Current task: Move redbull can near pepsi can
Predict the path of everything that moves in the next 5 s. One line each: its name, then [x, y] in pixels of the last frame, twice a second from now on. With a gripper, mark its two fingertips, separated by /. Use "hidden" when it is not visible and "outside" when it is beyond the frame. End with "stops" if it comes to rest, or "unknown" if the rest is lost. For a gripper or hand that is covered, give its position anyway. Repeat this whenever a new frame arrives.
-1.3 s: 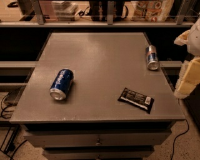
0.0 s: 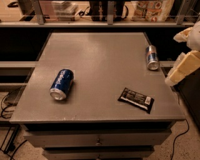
slim blue and silver Red Bull can: [152, 58] [152, 58] [152, 58] [152, 58] [152, 58] [152, 58] [152, 58] [151, 57] [148, 54] [145, 55] [140, 47]
robot gripper with yellow fingers: [168, 82]/[174, 38] [164, 79]/[173, 39] [160, 75]/[173, 39] [155, 71]/[171, 40] [150, 67]/[169, 41] [144, 63]/[167, 42] [142, 62]/[165, 44] [142, 63]/[162, 50] [147, 62]/[155, 56] [145, 63]/[152, 57] [142, 56]/[148, 48]

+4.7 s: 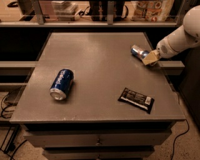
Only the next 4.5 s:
slim blue and silver Red Bull can: [144, 55] [138, 42] [132, 29] [126, 41] [120, 52] [115, 59] [112, 59] [107, 59] [97, 61] [86, 64]
robot gripper with yellow fingers: [145, 63]/[151, 57] [141, 52]/[147, 44] [137, 41]/[143, 31] [131, 51]/[136, 42] [124, 62]/[129, 53] [120, 68]/[124, 60] [117, 68]/[122, 60] [113, 69]/[117, 60] [103, 70]/[107, 61] [94, 72]/[97, 63]

